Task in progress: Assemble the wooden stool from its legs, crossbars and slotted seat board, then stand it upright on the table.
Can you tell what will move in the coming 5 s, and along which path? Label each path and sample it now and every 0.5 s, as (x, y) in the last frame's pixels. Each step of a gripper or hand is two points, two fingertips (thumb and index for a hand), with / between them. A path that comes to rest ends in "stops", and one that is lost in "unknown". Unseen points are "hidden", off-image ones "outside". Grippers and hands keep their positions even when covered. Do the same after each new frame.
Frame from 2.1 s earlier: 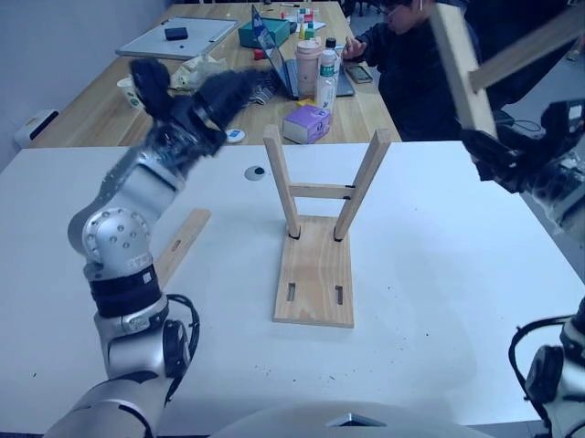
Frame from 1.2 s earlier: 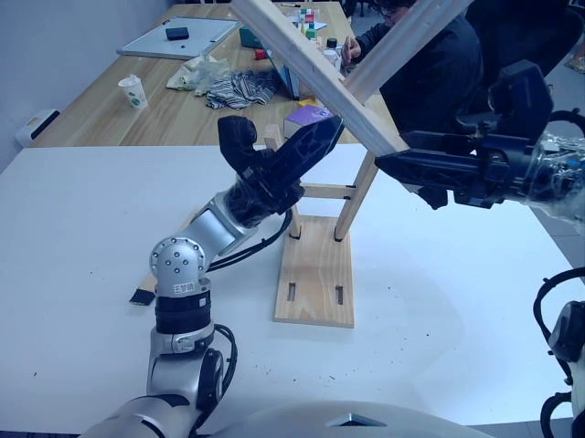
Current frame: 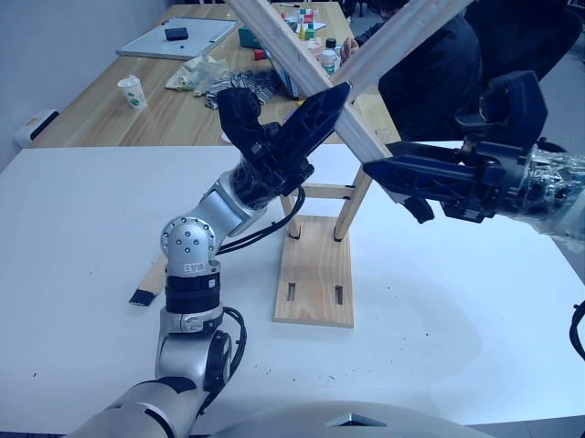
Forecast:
slotted wooden seat with two legs and crossbar: (320, 240) (320, 240) (320, 240) (320, 240) (320, 240) (322, 243) (325, 246) (330, 246) (332, 245) (329, 244) (327, 243)
wooden leg with black tip: (327, 100) (285, 167) (269, 209) (263, 228) (256, 236) (255, 252) (282, 254) (282, 257) (279, 257) (273, 256) (271, 256)
short wooden crossbar: (405, 38) (346, 187) (383, 270) (387, 272) (388, 273) stops
left gripper: (350, 84)/(340, 105) (309, 179)/(300, 172) (290, 221)/(286, 210) (284, 241)/(282, 227) (278, 254)/(278, 236) (278, 280)/(281, 256) (298, 284)/(299, 261) (299, 286)/(301, 262) (297, 286)/(300, 262) (277, 280)/(277, 252) (247, 252)/(236, 220)
right gripper: (362, 167)/(383, 146) (452, 165)/(456, 157) (431, 200)/(436, 190) (405, 220)/(412, 210) (400, 224)/(407, 214) (402, 227)/(411, 218) (400, 237)/(412, 229) (400, 238)/(413, 231) (400, 237)/(414, 230) (401, 232)/(417, 224) (398, 247)/(415, 232)
human hand: (348, 41)/(343, 55) (351, 52)/(355, 64) (356, 58)/(357, 69) (358, 58)/(357, 70) (359, 59)/(364, 71) (361, 65)/(363, 76) (362, 66)/(367, 76) (356, 57)/(356, 68) (352, 52)/(348, 65) (349, 49)/(345, 62) (347, 43)/(343, 57)

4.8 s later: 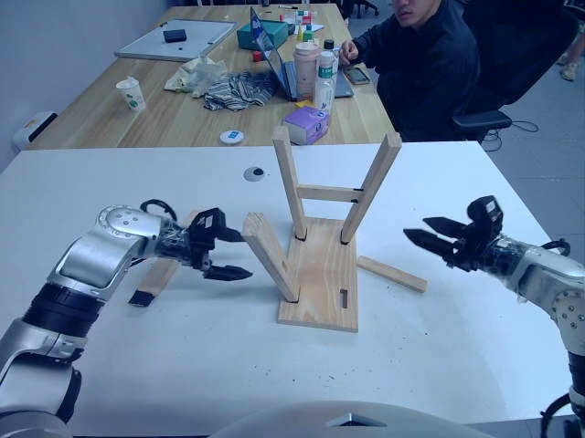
short wooden crossbar: (392, 274) (392, 274) (390, 275) (480, 160) (479, 68) (375, 46) (356, 47) (343, 50) (267, 82) (159, 177) (154, 213)
left gripper: (252, 274)/(249, 239) (239, 220)/(217, 192) (241, 187)/(215, 157) (241, 99)/(207, 76) (294, 29)/(261, 18) (388, 0)/(366, 0) (372, 0)/(351, 0) (358, 0)/(340, 0) (276, 39)/(262, 39) (162, 151)/(153, 151) (159, 190)/(150, 190)
right gripper: (403, 230)/(422, 219) (390, 274)/(403, 251) (389, 288)/(397, 269) (478, 183)/(491, 170) (467, 90)/(489, 71) (355, 49)/(381, 20) (343, 60)/(370, 35) (334, 71)/(360, 48) (369, 67)/(399, 44) (439, 47)/(476, 30) (437, 61)/(472, 44)
human hand: (346, 44)/(343, 58) (348, 42)/(344, 57) (348, 42)/(345, 58) (346, 40)/(344, 57) outside outside outside outside (353, 41)/(351, 54) (358, 51)/(365, 61) (355, 51)/(357, 62)

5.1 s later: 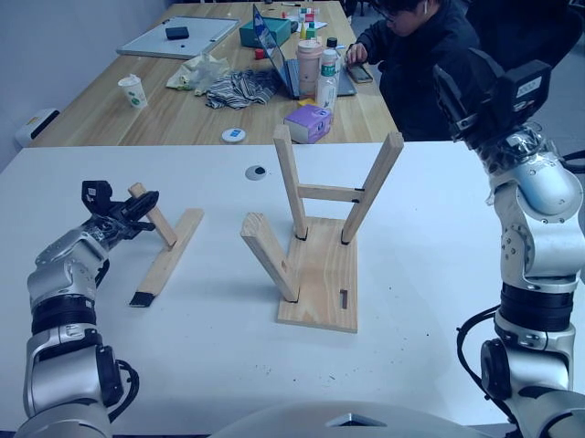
short wooden crossbar: (153, 215) (148, 221) (143, 229) (139, 232) (155, 223) (182, 218) (194, 216) (195, 216) hidden hidden hidden
wooden leg with black tip: (168, 257) (162, 258) (159, 262) (157, 263) (170, 254) (195, 249) (205, 247) (205, 247) (234, 206) (282, 136) (330, 66)
left gripper: (158, 193)/(149, 193) (154, 200)/(145, 200) (146, 210)/(138, 210) (143, 212)/(134, 213) (161, 206)/(150, 207) (194, 211)/(175, 212) (209, 238)/(185, 233) (213, 260)/(188, 251) (246, 218)/(225, 210) (299, 141)/(281, 136) (353, 63)/(337, 62)
right gripper: (435, 65)/(470, 48) (430, 79)/(464, 61) (428, 86)/(461, 68) (426, 88)/(458, 71) (422, 91)/(454, 75) (417, 96)/(448, 79) (418, 104)/(447, 87) (416, 111)/(446, 94) (406, 92)/(430, 84) (394, 57)/(406, 62) (381, 21)/(382, 41)
human hand: (354, 49)/(353, 63) (346, 41)/(344, 58) (337, 46)/(337, 62) (339, 47)/(338, 64) (349, 46)/(347, 62) (344, 40)/(342, 55) (344, 41)/(343, 57) (347, 45)/(347, 62) outside outside outside

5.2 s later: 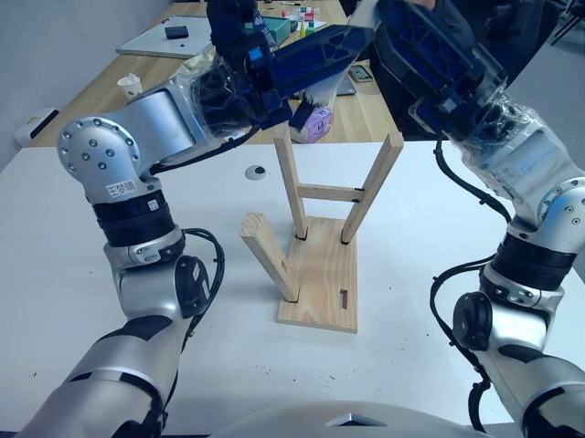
short wooden crossbar: hidden hidden hidden (363, 45) (349, 145) (341, 230) (356, 255) (348, 262) (342, 263) (337, 264) (332, 265)
wooden leg with black tip: (349, 38) (360, 43) (370, 47) (378, 85) (382, 171) (390, 245) (417, 267) (411, 264) (403, 262) (396, 260) (389, 259)
left gripper: (374, 32)/(359, 33) (370, 48)/(356, 48) (366, 65)/(352, 63) (341, 87)/(328, 84) (285, 116)/(274, 114) (242, 140)/(233, 138) (249, 141)/(239, 138) (254, 146)/(245, 145) (257, 147)/(248, 145) (259, 149)/(251, 146) (274, 160)/(267, 152)
right gripper: (376, 7)/(373, 32) (379, 5)/(374, 26) (382, 2)/(376, 20) (379, 46)/(376, 57) (367, 160)/(374, 159) (360, 257)/(375, 244) (375, 289)/(384, 262) (374, 290)/(378, 260) (369, 289)/(371, 260) (365, 288)/(364, 259) (361, 287)/(358, 259)
human hand: outside outside outside (345, 44)/(345, 61) (345, 45)/(347, 63) (345, 47)/(349, 64) (348, 50)/(352, 68) (347, 47)/(352, 65) (352, 50)/(356, 66) (356, 53)/(359, 67) (358, 54)/(360, 67)

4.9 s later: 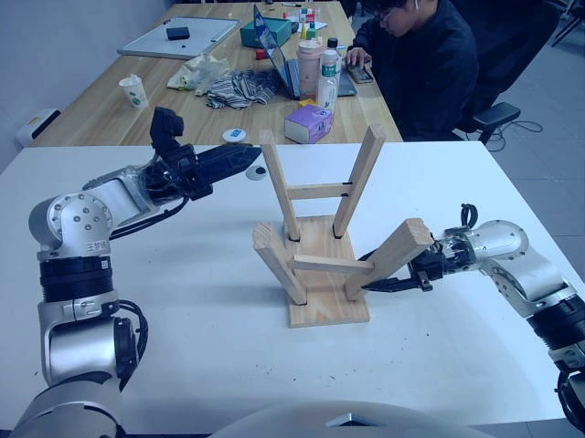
left gripper: (261, 150)/(253, 146) (324, 202)/(322, 174) (355, 232)/(359, 190) (346, 216)/(350, 174) (324, 218)/(327, 177) (289, 249)/(291, 210) (254, 280)/(255, 243) (270, 291)/(264, 255) (293, 289)/(283, 251) (300, 286)/(293, 245) (301, 287)/(293, 247)
right gripper: (361, 287)/(358, 259) (360, 287)/(358, 259) (359, 287)/(357, 259) (359, 287)/(357, 259) (357, 278)/(354, 246) (351, 253)/(346, 213) (345, 229)/(339, 179) (339, 252)/(327, 205) (339, 279)/(321, 241) (333, 279)/(322, 255) (331, 270)/(328, 255)
human hand: (360, 56)/(362, 68) (349, 47)/(351, 63) (343, 42)/(344, 60) (345, 41)/(345, 59) (347, 42)/(345, 57) (349, 42)/(346, 58) stops

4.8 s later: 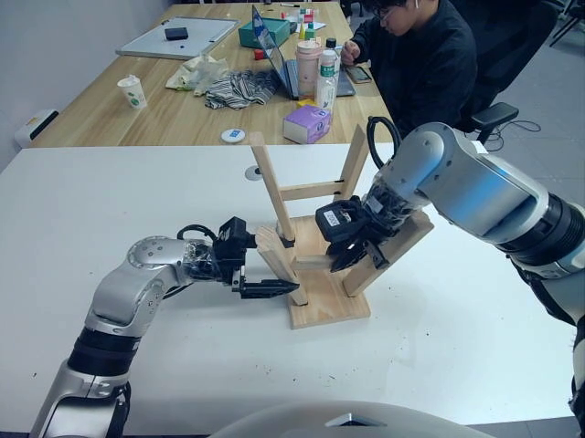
slotted wooden seat with two legs and crossbar: (318, 239) (312, 239) (321, 235) (318, 236) (315, 238) (310, 240) (302, 241) (302, 241) (304, 237) (312, 231) (322, 226)
wooden leg with black tip: (282, 265) (284, 268) (290, 259) (287, 260) (286, 263) (283, 266) (278, 268) (279, 269) (283, 264) (291, 255) (298, 248)
short wooden crossbar: (332, 262) (335, 261) (339, 257) (337, 259) (336, 260) (332, 261) (326, 261) (326, 262) (328, 258) (335, 253) (341, 251)
wooden leg with black tip: (388, 253) (385, 250) (392, 248) (389, 249) (386, 249) (380, 247) (371, 244) (370, 244) (371, 240) (377, 236) (384, 235)
left gripper: (300, 286)/(293, 245) (302, 290)/(293, 252) (302, 272)/(291, 248) (299, 274)/(288, 250) (298, 277)/(286, 254) (296, 280)/(282, 258) (292, 282)/(277, 260) (292, 283)/(278, 261) (296, 278)/(283, 255) (303, 268)/(293, 245) (308, 263)/(300, 236)
right gripper: (331, 271)/(327, 255) (332, 269)/(329, 255) (336, 265)/(335, 250) (335, 266)/(334, 252) (334, 268)/(332, 254) (330, 268)/(328, 254) (324, 268)/(322, 254) (324, 269)/(321, 254) (325, 266)/(323, 251) (330, 260)/(328, 247) (334, 258)/(333, 245)
human hand: (348, 43)/(348, 62) (349, 45)/(348, 63) (350, 48)/(351, 66) (351, 51)/(353, 69) (349, 55)/(352, 72) (345, 55)/(348, 73) (339, 53)/(340, 71) (340, 56)/(343, 72) (341, 56)/(342, 72) (348, 51)/(344, 68) (355, 47)/(350, 66)

